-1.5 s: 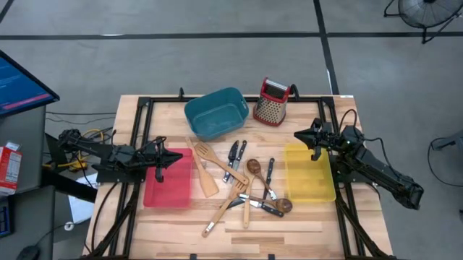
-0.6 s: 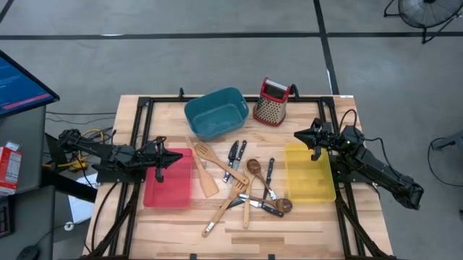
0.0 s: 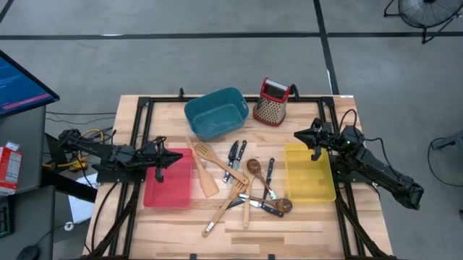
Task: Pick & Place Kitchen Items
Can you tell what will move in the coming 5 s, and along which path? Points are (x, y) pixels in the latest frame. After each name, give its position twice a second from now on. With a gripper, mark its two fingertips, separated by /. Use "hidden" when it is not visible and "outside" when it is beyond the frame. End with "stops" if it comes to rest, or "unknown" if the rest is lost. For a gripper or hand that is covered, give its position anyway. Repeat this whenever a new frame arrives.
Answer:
dark wooden spoon: (261, 178) (261, 178) (261, 178) (261, 178) (261, 178) (261, 178) (262, 170) (246, 157) (229, 145) (223, 147) (218, 149)
robot's left gripper: (183, 156)/(183, 156) (182, 156)/(182, 156) (182, 155)/(182, 155) (181, 152)/(181, 152) (181, 152)/(181, 152) (181, 151)/(181, 152) (181, 150)/(181, 152) (175, 139)/(175, 141) (176, 133)/(175, 141) (209, 129)/(211, 139) (216, 138)/(214, 149)
robot's right gripper: (293, 135)/(293, 133) (295, 130)/(295, 129) (296, 122)/(296, 119) (270, 146)/(273, 139) (261, 176)/(266, 169) (261, 185)/(266, 176) (267, 174)/(268, 172) (247, 146)/(248, 144) (223, 151)/(223, 148) (214, 155)/(214, 153) (214, 153)/(214, 151)

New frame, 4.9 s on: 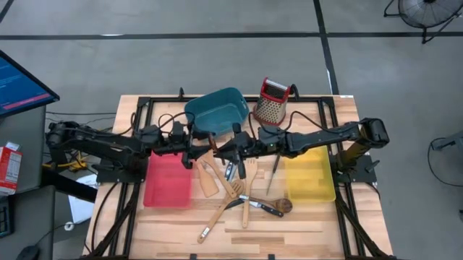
dark wooden spoon: (218, 150) (218, 146) (219, 143) (220, 140) (200, 130) (155, 146) (152, 154) (162, 158) (172, 163) (172, 170) (170, 174)
robot's left gripper: (215, 136)/(214, 147) (217, 137)/(215, 148) (225, 132)/(225, 142) (225, 135)/(225, 136) (212, 129)/(212, 130) (159, 156)/(158, 157) (194, 155)/(193, 155) (183, 153)/(183, 153) (177, 163)/(177, 164) (174, 172)/(175, 173) (170, 175)/(171, 176)
robot's right gripper: (213, 154)/(213, 152) (214, 147)/(214, 145) (215, 143)/(216, 141) (215, 141)/(215, 138) (225, 145)/(226, 131) (255, 151)/(253, 137) (252, 158)/(251, 147) stops

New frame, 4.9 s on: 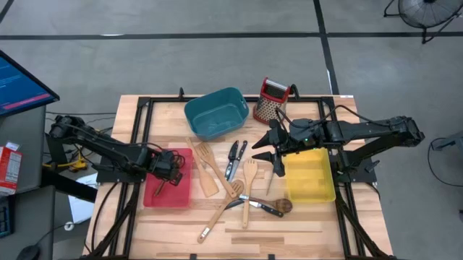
robot's left gripper: (170, 175)/(171, 176) (169, 175)/(171, 176) (170, 174)/(176, 177) (179, 166)/(183, 169) (183, 148)/(186, 152) stops
robot's right gripper: (252, 157)/(252, 148) (252, 157)/(252, 148) (251, 154)/(252, 143) (262, 152)/(265, 142) (268, 185)/(268, 173) (277, 183)/(271, 171) (271, 179)/(265, 167) (272, 182)/(265, 172) (267, 180)/(265, 176) (260, 172)/(259, 172) (256, 161)/(256, 161)

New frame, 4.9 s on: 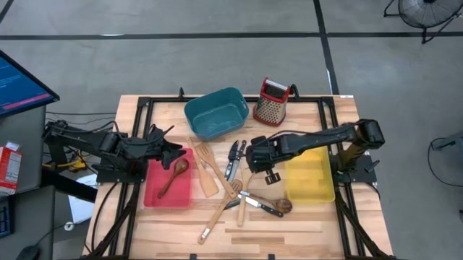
black-handled knife: hidden hidden hidden (229, 152) (226, 151) (224, 150) (222, 147) (221, 144) (220, 141) (219, 139) (218, 138)
robot's left gripper: (183, 147)/(186, 151) (189, 140)/(192, 146) (207, 140)/(210, 153) (221, 141)/(222, 156) (223, 142)/(224, 156) (224, 143)/(224, 153) (224, 144)/(223, 153) (224, 143)/(223, 154) (224, 141)/(223, 153) (223, 140)/(223, 147) (223, 143)/(223, 145)
robot's right gripper: (257, 164)/(257, 163) (248, 152)/(248, 152) (237, 144)/(237, 144) (227, 146)/(227, 146) (222, 147)/(222, 147) (222, 145)/(222, 145) (222, 142)/(221, 142) (221, 139)/(221, 139) (221, 136)/(221, 136) (221, 135)/(221, 135) (216, 137)/(216, 137)

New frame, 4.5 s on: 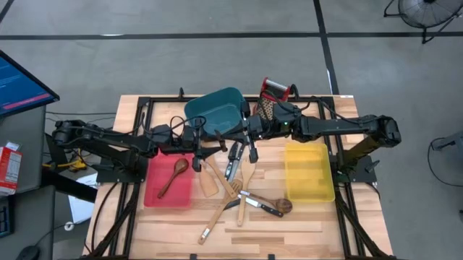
black-handled knife: (219, 139) (218, 138) (217, 137) (216, 136) (195, 149) (185, 154) (186, 152) (187, 150) (187, 150) (189, 145) (191, 139)
robot's left gripper: (223, 140)/(223, 147) (223, 143)/(223, 145) (224, 142)/(224, 143) (222, 142)/(222, 142) (194, 156)/(193, 157) (187, 155)/(186, 156) (187, 153)/(186, 154) (188, 149)/(188, 150) (189, 149)/(188, 150) (191, 144)/(190, 145) (193, 136)/(192, 137)
robot's right gripper: (221, 135)/(221, 135) (216, 137)/(216, 137) (217, 136)/(217, 135) (237, 134)/(236, 121) (267, 158)/(261, 145) (282, 186)/(272, 173) (264, 143)/(263, 130) (272, 139)/(269, 122) (281, 133)/(278, 111) (291, 132)/(286, 108) (302, 139)/(294, 115)

